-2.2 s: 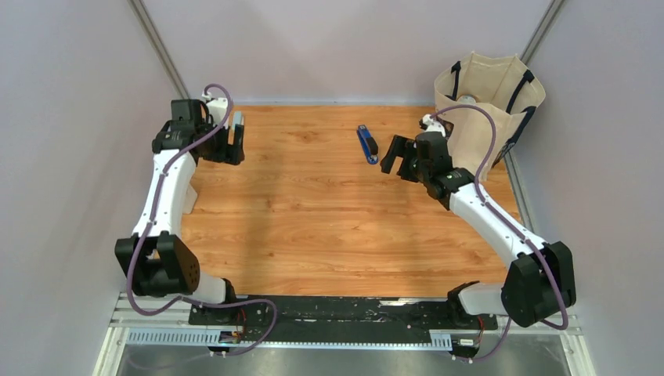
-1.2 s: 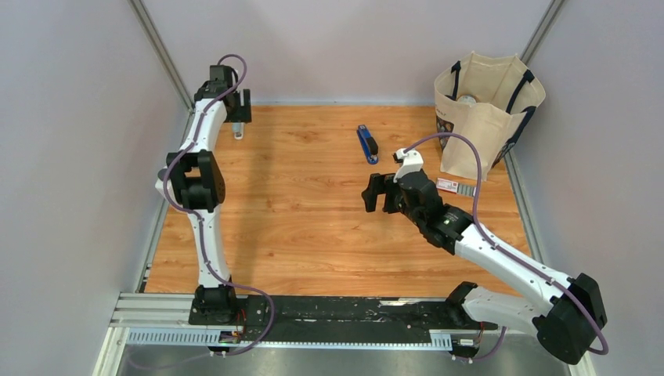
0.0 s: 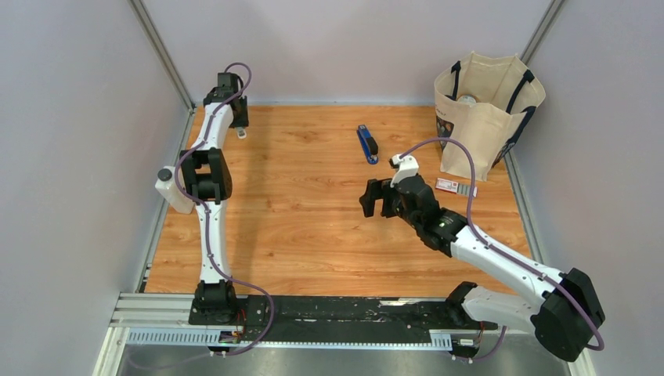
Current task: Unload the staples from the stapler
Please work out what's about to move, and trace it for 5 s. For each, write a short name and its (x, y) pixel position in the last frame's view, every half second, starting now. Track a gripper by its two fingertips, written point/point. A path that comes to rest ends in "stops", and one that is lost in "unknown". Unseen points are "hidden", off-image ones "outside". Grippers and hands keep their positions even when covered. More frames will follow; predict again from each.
light blue and white stapler: (241, 126) (243, 128) (264, 169) (285, 207) (303, 221) (312, 225) (312, 225) (312, 225) (314, 224) (322, 222) (324, 222)
robot's left gripper: (236, 127)/(244, 126) (240, 133)/(248, 133) (265, 167)/(272, 168) (281, 212)/(288, 215) (293, 222)/(299, 225) (305, 224)/(316, 230) (260, 190)/(274, 193) (248, 198)/(263, 203) (246, 202)/(261, 207) stops
robot's right gripper: (361, 199)/(389, 194) (362, 199)/(390, 193) (362, 199)/(391, 193) (362, 206)/(390, 202) (353, 213)/(379, 210) (340, 220)/(365, 219) (305, 224)/(332, 223) (294, 226)/(320, 225) (309, 232)/(330, 230) (319, 229)/(341, 226) (318, 225)/(330, 222)

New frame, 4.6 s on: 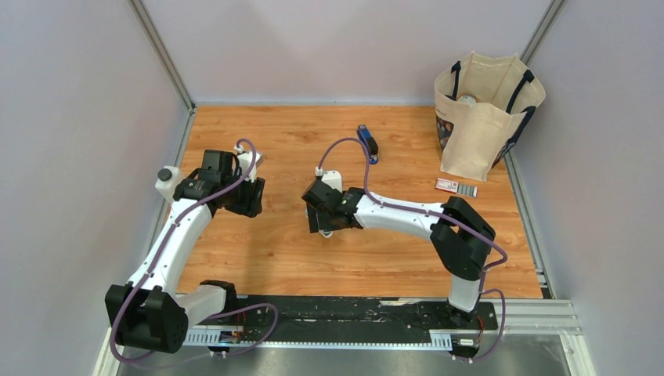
light blue and white stapler: (324, 221) (324, 222) (297, 217) (277, 212) (277, 206) (276, 201) (274, 204) (272, 210) (268, 217) (271, 208) (274, 201)
robot's left gripper: (246, 205)/(261, 210) (244, 205)/(261, 211) (247, 207)/(263, 214) (257, 213)/(272, 223) (260, 217)/(274, 227) (266, 220)/(273, 225) (262, 219)/(263, 220) (253, 215)/(254, 217) (238, 218)/(239, 219) (247, 206)/(249, 208) (254, 213)/(255, 215)
robot's right gripper: (317, 226)/(338, 223) (319, 225)/(329, 222) (307, 225)/(314, 223) (276, 211)/(284, 212) (279, 209)/(285, 210) (274, 206)/(280, 208) (272, 210)/(279, 212) (276, 219)/(282, 219) (290, 223)/(290, 223) (271, 226)/(288, 220) (267, 220)/(283, 215)

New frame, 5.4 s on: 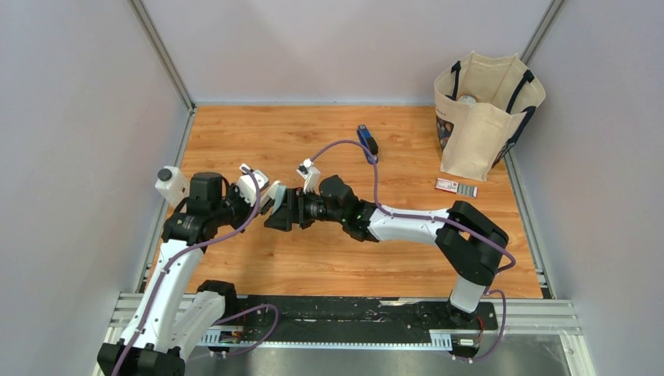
light blue and white stapler: (273, 199) (272, 203) (277, 210) (280, 212) (283, 203) (292, 195) (290, 199) (274, 196) stops
robot's left gripper: (256, 211)/(257, 212) (257, 215)/(258, 216) (253, 213)/(254, 214) (252, 209)/(253, 211) (247, 196)/(260, 218) (247, 186)/(266, 202) (241, 184)/(264, 196) (241, 187)/(263, 198) (240, 186)/(263, 197) (241, 187)/(264, 199) (245, 187)/(267, 198)
robot's right gripper: (266, 222)/(281, 218) (267, 212)/(274, 210) (270, 218)/(276, 216) (284, 234)/(289, 230) (278, 208)/(284, 205) (301, 205)/(308, 201) (283, 196)/(290, 193) (269, 204)/(285, 200) (318, 144)/(340, 142) (359, 140)/(383, 138) (364, 148)/(381, 146)

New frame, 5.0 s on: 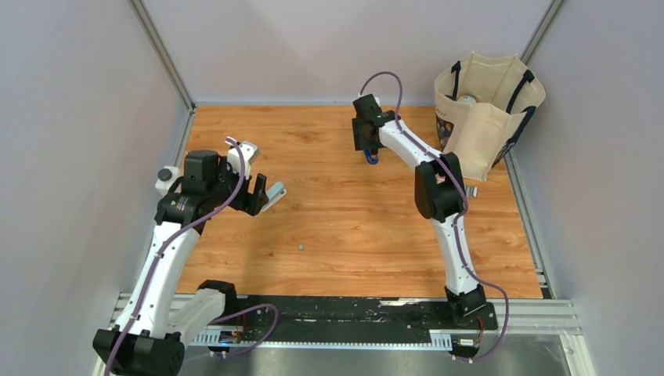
dark blue and black stapler: (367, 144) (362, 162) (345, 189) (330, 192) (326, 186) (324, 187) (324, 185) (330, 189) (341, 200) (349, 209) (354, 205)
robot's left gripper: (245, 187)/(267, 199) (257, 200)/(274, 212) (268, 208)/(286, 222) (295, 219)/(308, 233) (307, 206)/(319, 220) (311, 207)/(321, 218) (311, 210)/(314, 213) (303, 204)/(305, 207) (304, 195)/(305, 197) (313, 190)/(313, 192) (315, 187)/(316, 190)
robot's right gripper: (365, 148)/(380, 146) (366, 153)/(373, 153) (337, 203)/(344, 203) (329, 194)/(336, 196) (327, 192)/(334, 195) (324, 192)/(330, 195) (323, 193)/(329, 196) (325, 205)/(331, 205) (335, 226)/(341, 225) (349, 243)/(355, 241) (352, 239)/(359, 238)

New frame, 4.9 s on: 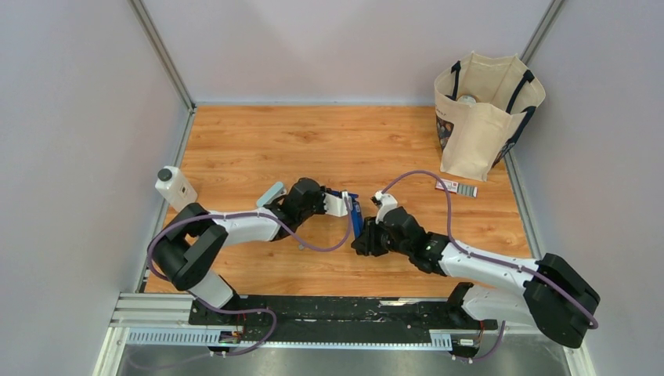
dark blue and black stapler: (353, 212) (360, 180) (346, 180) (323, 166) (315, 172) stops
robot's left gripper: (315, 188)/(315, 190) (323, 186)/(325, 192) (298, 190)/(302, 195) (287, 193)/(291, 198) (284, 194)/(289, 200) (283, 195)/(289, 202) (285, 196)/(291, 203) stops
robot's right gripper: (352, 244)/(359, 243) (361, 191)/(368, 191) (347, 187)/(354, 186) (320, 170)/(327, 168) (313, 182)/(336, 172) (388, 148)/(416, 152) (437, 167)/(459, 177) (451, 176)/(469, 186) (452, 174)/(469, 183) (457, 173)/(466, 179) (461, 172)/(472, 179)

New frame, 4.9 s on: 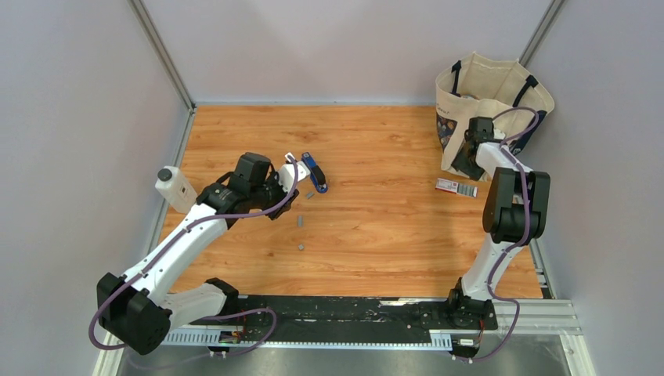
red and white staple box: (456, 188) (456, 188) (456, 188) (452, 199) (439, 213) (428, 230) (425, 235) (425, 235) (421, 235) (399, 237) (373, 238)
robot's right gripper: (461, 170)/(472, 177) (460, 177)/(472, 184) (461, 179)/(473, 186) (457, 189)/(468, 195) (440, 204)/(451, 211) (418, 215)/(429, 223) (432, 194)/(450, 207) (438, 220)/(456, 235) (433, 218)/(447, 231) (406, 226)/(421, 237) (373, 227)/(389, 237)

